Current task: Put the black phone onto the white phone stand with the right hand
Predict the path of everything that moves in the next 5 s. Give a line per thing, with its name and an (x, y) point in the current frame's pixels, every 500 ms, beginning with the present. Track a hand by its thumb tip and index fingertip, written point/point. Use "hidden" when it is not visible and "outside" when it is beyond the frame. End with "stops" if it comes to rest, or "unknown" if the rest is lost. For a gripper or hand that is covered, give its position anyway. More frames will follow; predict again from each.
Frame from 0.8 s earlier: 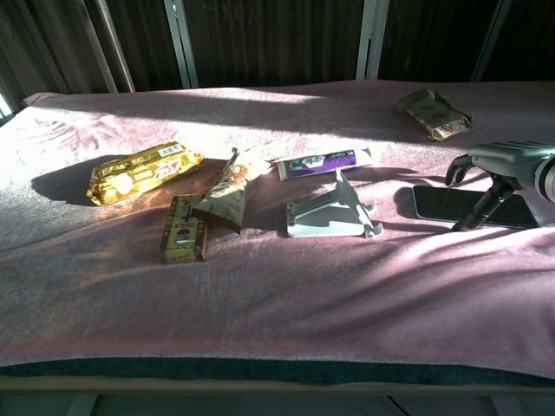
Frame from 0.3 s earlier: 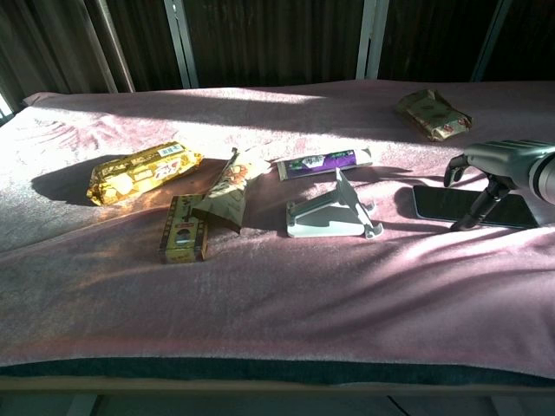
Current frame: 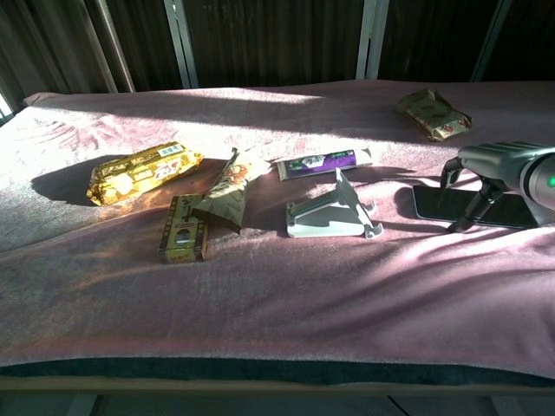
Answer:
black phone: (473, 206) (475, 211) (465, 214) (458, 204) (423, 163) (370, 150) (339, 161) (341, 171) (342, 178) stops
five-fingered robot hand: (449, 230)/(443, 188) (448, 231)/(445, 192) (438, 236)/(435, 194) (433, 222)/(431, 180) (401, 175)/(404, 134) (350, 157)/(355, 120) (321, 163)/(326, 131) (322, 170)/(327, 141) (323, 177)/(327, 149) (326, 185)/(329, 155) (363, 187)/(360, 123)

